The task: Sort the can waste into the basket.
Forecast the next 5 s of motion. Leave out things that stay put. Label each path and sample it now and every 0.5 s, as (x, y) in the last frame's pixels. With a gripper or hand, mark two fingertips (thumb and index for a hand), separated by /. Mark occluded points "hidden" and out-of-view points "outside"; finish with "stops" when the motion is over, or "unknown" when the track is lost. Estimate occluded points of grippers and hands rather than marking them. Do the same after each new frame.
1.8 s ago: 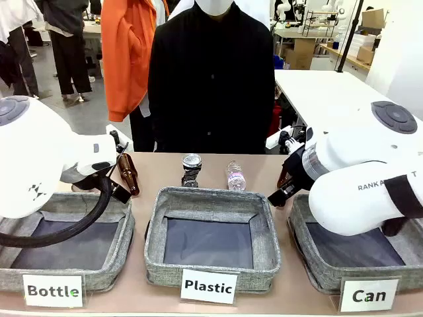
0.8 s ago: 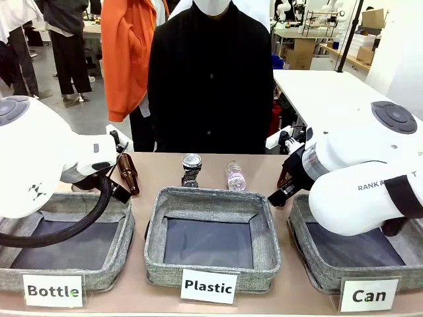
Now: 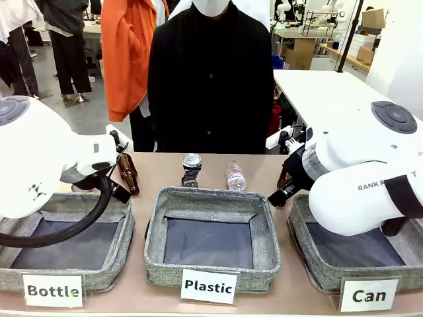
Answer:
brown glass bottle: (286, 184) (286, 184) (286, 184) (286, 184) (286, 184) (287, 182) (274, 163) (236, 125) (183, 106) (125, 181) (93, 236)
hand on the left: outside outside outside outside outside outside outside (211, 117)/(213, 130) (194, 100)/(192, 121) (140, 170)/(120, 183) (106, 221)/(79, 232)
hand on the right: outside outside outside outside (249, 141)/(249, 145) (274, 163)/(286, 166) (264, 155)/(279, 164) (233, 120)/(238, 134) (204, 110)/(200, 112) (199, 117)/(196, 120) (197, 122)/(193, 125)
robot's left gripper: (127, 202)/(104, 186) (136, 185)/(117, 185) (1, 140)/(9, 167) outside outside outside (62, 128)/(34, 143) (61, 132)/(34, 146) (85, 147)/(59, 152) (48, 132)/(25, 142) outside
robot's right gripper: (291, 185)/(269, 201) (295, 176)/(278, 177) (386, 162)/(393, 131) outside outside stops

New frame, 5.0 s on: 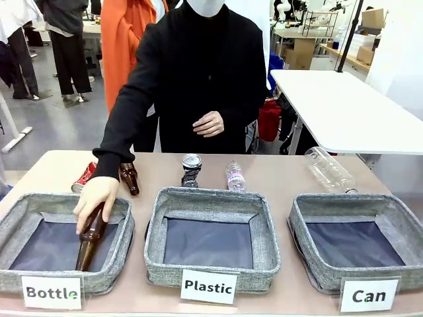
small plastic bottle with pink label: (236, 179) (236, 179) (236, 179) (236, 179) (236, 179) (236, 179) (236, 179) (236, 179) (237, 179) (241, 149) (208, 210)
hand on the left: (106, 221)/(79, 232) (119, 177)/(103, 189) (141, 139)/(135, 151) (189, 128)/(183, 139) (193, 129)/(188, 139) (207, 130)/(204, 139) (213, 134)/(211, 140) (218, 152)/(222, 155) (225, 185)/(237, 184) (225, 154)/(236, 153) (194, 213)/(203, 217)
hand on the right: (197, 122)/(193, 125) (193, 124)/(189, 129) (189, 127)/(184, 133) (186, 130)/(179, 138) (191, 130)/(183, 140) (208, 131)/(202, 138) (215, 132)/(210, 140) (220, 133)/(217, 140) (220, 131)/(221, 137) (218, 136)/(214, 142) (219, 138)/(214, 146)
robot's left gripper: outside outside outside (6, 130)/outside (87, 159)/(59, 161) (85, 157)/(57, 159) (91, 170)/(65, 169) (103, 173)/(76, 174) (104, 180)/(77, 181) (96, 184)/(87, 184) (92, 184)/(91, 184)

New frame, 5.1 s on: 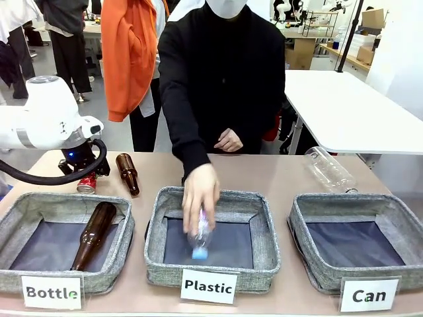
crushed red can: (87, 177) (82, 170) (66, 154) (35, 183) (32, 189) (119, 175) (289, 172) (373, 188) (382, 213) (372, 248) (386, 258)
small plastic bottle with pink label: (200, 227) (199, 232) stops
large clear plastic bottle: (330, 172) (330, 172) (330, 172) (330, 172) (330, 172) (330, 172) (330, 172) (330, 172) (330, 172) hidden (212, 191)
hand on the left: (187, 229)/(195, 234) (195, 198)/(206, 205) (214, 152)/(222, 163) (216, 132)/(222, 144) (210, 133)/(216, 146) (209, 132)/(214, 145) outside outside (215, 134)/(220, 145) (215, 135)/(219, 146) (210, 136)/(213, 148)
hand on the right: (219, 139)/(215, 147) (218, 139)/(215, 146) (220, 132)/(216, 141) (212, 128)/(209, 138) (205, 128)/(202, 137) (205, 128)/(202, 137) outside outside outside outside (219, 177)/(237, 191)
robot's left gripper: (93, 184)/(91, 184) (90, 183)/(90, 183) (77, 151)/(77, 151) (53, 203)/(53, 203) (51, 203)/(51, 203) (128, 191)/(128, 191) (308, 168)/(308, 168) (375, 205)/(375, 205) (390, 227)/(382, 196) (387, 227)/(378, 191) (382, 226)/(370, 190)

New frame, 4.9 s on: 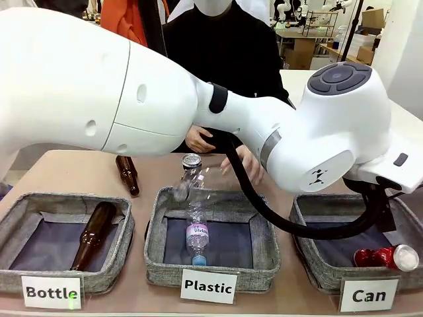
brown glass bottle: (128, 174) (128, 174) (128, 174) (128, 174) (128, 174) (128, 174) (128, 174) (128, 174) (120, 166) (112, 157) (73, 208)
small plastic bottle with pink label: (197, 234) (194, 234) (182, 230) stops
large clear plastic bottle: (215, 181) (200, 229) (213, 239) stops
hand on the left: (212, 135)/(215, 147) (202, 141)/(205, 151) (203, 142)/(206, 152) (208, 136)/(209, 149) (202, 134)/(205, 146) (196, 131)/(200, 143) (195, 128)/(199, 135) (152, 136)/(148, 146) (137, 144)/(129, 153) (123, 151)/(109, 160) (90, 202)/(60, 215)
hand on the right: (222, 168)/(241, 182) (206, 215)/(221, 227) (216, 208)/(219, 222) outside outside outside outside outside outside outside outside
robot's left gripper: (385, 227)/(374, 189) (360, 207)/(342, 175) (367, 207)/(349, 175) (365, 202)/(346, 172) (294, 172)/(274, 155) (126, 136)/(111, 149) outside (3, 165)/(5, 197) (1, 164)/(3, 196) (0, 164)/(3, 196) outside
robot's right gripper: outside outside outside outside outside (413, 186)/outside (363, 175)/(374, 134) (368, 174)/(382, 131) (368, 174)/(382, 131) (326, 182)/(319, 162) (263, 160)/(256, 170)

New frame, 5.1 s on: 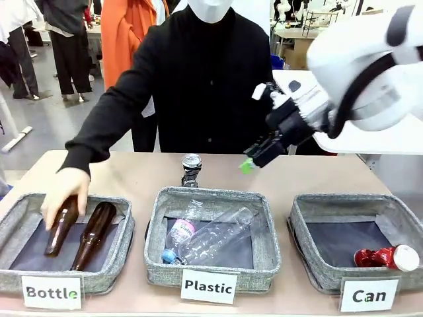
crushed black can: (191, 172) (191, 172) (191, 172) (191, 172) (191, 172) (191, 172) (191, 172) (190, 173) (188, 174) (188, 173) (208, 155)
brown glass bottle: (94, 237) (100, 238) stops
brown glass bottle: (64, 221) (69, 240) (79, 237) stops
hand on the left: (82, 214)/(48, 228) (82, 239)/(52, 250) (106, 145)/(93, 159) (168, 152)/(162, 158) outside outside outside outside outside outside outside
robot's left gripper: outside outside outside outside (75, 169)/(74, 186) (85, 174)/(82, 190) stops
robot's right gripper: (250, 158)/(243, 169) (216, 159)/(216, 172) (222, 158)/(224, 175) (221, 155)/(222, 175) (212, 161)/(212, 179) (203, 167)/(203, 184) (194, 168)/(193, 184) (185, 170)/(185, 182) (182, 175)/(182, 178) (183, 171)/(183, 177) (197, 146)/(198, 153)

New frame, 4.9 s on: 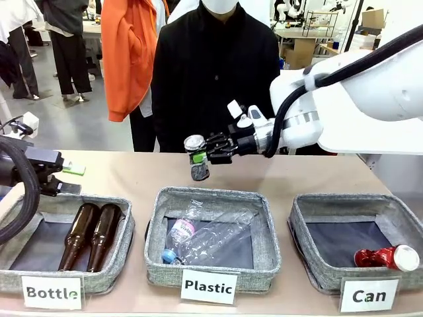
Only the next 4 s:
crushed red can: (386, 258) (386, 258) (386, 258) (386, 257) (385, 256) (368, 258) (355, 260) stops
crushed black can: (197, 158) (252, 144) (280, 174) (308, 204) (328, 226) (332, 233) (336, 238) stops
robot's right gripper: (192, 153)/(193, 159) (240, 138)/(245, 147) (341, 172)/(350, 179) (377, 173)/(385, 190) (375, 177)/(382, 192) (355, 165)/(362, 179) (349, 184)/(354, 184) (371, 170)/(377, 162) (369, 169)/(376, 163)

